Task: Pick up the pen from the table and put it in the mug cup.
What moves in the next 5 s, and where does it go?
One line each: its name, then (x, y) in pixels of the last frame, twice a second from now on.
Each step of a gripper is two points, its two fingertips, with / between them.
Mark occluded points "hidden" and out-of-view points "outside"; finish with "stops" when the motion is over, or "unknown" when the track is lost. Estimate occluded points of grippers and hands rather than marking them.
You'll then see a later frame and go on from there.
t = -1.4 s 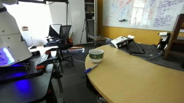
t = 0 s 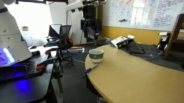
blue-capped marker pen: (91, 69) (91, 69) (91, 69) (91, 69) (91, 69) (91, 69) (91, 69) (87, 58) (92, 45) (87, 45) (86, 46)
gripper: (96, 40)/(86, 38) (95, 52)/(85, 48) (95, 53)/(85, 49) (96, 62)/(86, 59) (98, 67)/(88, 64) (98, 69)/(92, 68) (95, 69)/(93, 68) (91, 56)/(89, 56) (97, 40)/(95, 41) (86, 47)/(84, 47) (96, 40)/(94, 40)

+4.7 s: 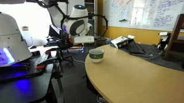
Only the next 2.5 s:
blue-capped marker pen: (83, 47) (87, 45) (91, 43) (95, 43) (95, 50) (95, 53)
gripper: (84, 46)/(83, 46) (98, 38)/(96, 39) (95, 38)/(93, 38) (95, 40)/(93, 40) (99, 47)/(95, 46) (99, 43)/(89, 41)

